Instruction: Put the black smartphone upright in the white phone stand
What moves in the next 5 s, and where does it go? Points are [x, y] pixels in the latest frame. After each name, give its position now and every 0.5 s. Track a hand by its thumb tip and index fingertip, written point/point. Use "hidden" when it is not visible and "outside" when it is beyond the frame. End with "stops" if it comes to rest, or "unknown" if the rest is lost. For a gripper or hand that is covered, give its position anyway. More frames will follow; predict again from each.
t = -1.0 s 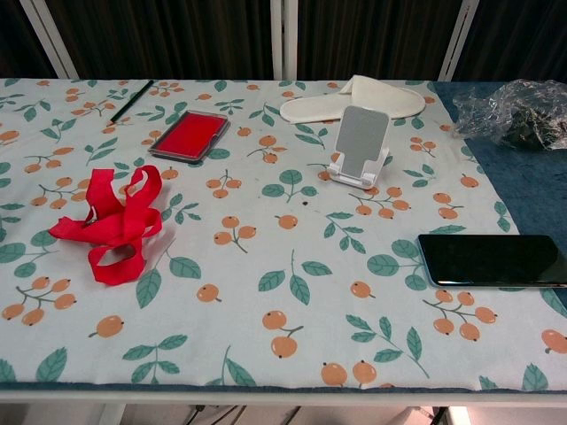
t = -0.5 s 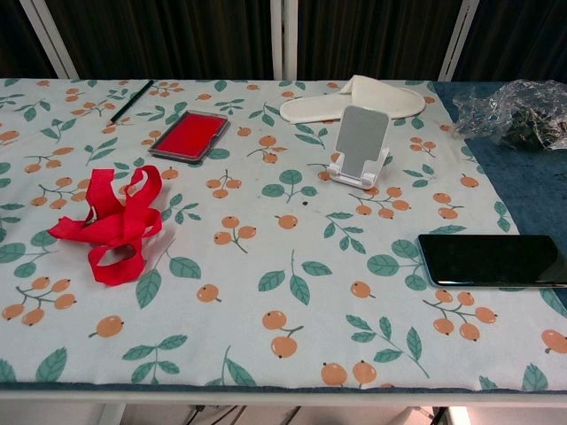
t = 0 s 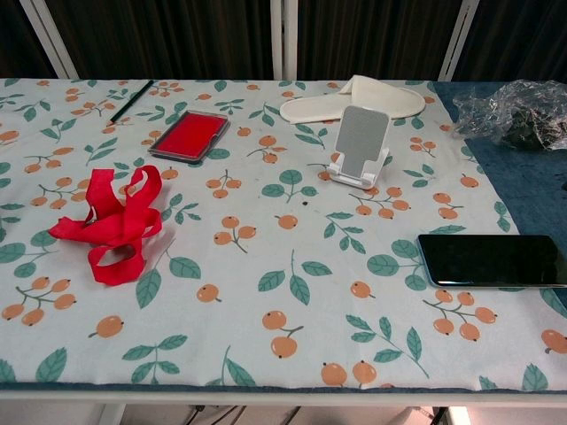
black smartphone: [493, 260] [493, 260] [493, 260] [493, 260] [493, 260] [494, 254] [503, 242] [506, 175] [467, 75] [425, 82] [380, 86]
five-fingered robot hand: [565, 292]/[562, 187] [548, 311]/[481, 211] [526, 298]/[469, 213] [515, 294]/[469, 232] [512, 292]/[469, 233] [511, 285]/[472, 227] [524, 274]/[484, 216] [530, 207]/[487, 148] [512, 91]/[453, 36] [474, 80]/[407, 43] [427, 78]/[359, 48]

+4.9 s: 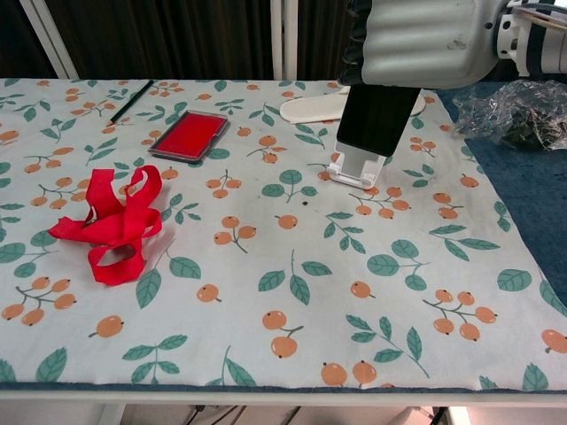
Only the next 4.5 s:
black smartphone: [383, 84] [369, 92] [361, 89] [363, 100] [362, 107] [362, 111] [364, 115] [366, 115] [370, 115] [371, 115]
five-fingered robot hand: [431, 75]/[361, 46] [413, 89]/[348, 55] [400, 86]/[337, 54] [400, 97]/[338, 65] [398, 104]/[336, 72] [398, 109]/[335, 77] [400, 112]/[337, 81] [405, 112]/[318, 77] [415, 107]/[313, 68] outside

